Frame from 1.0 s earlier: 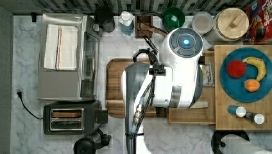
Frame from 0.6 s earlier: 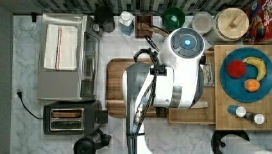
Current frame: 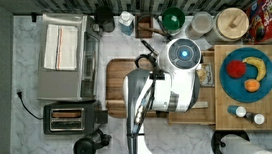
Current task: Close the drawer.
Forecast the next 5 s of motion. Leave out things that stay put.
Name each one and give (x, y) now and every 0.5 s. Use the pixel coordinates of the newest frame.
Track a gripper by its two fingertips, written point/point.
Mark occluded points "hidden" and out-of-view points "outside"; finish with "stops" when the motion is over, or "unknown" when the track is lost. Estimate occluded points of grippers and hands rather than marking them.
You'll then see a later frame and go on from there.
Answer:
wooden drawer with black handle: (193, 87) (193, 87) (193, 87) (193, 87) (193, 87) (193, 87) (194, 87) (200, 87) (212, 87) (227, 87) (234, 87)
bag of potato chips: (196, 77) (196, 77) (196, 77) (196, 77) (196, 77) (196, 77) (197, 77) (203, 77) (209, 77) hidden hidden
pale rectangular bar: (196, 105) (196, 105) (196, 105) (196, 105) (196, 105) (196, 105) (197, 105) (203, 105) (209, 105) hidden hidden
gripper: (167, 72)/(158, 65) (167, 82)/(148, 74) (152, 86)/(139, 83) (140, 78)/(136, 78) (143, 80)/(140, 80) (146, 94)/(143, 94) (152, 89)/(149, 89) (165, 87)/(161, 88) (173, 85)/(170, 85) (190, 81)/(186, 82) (201, 81)/(197, 82)

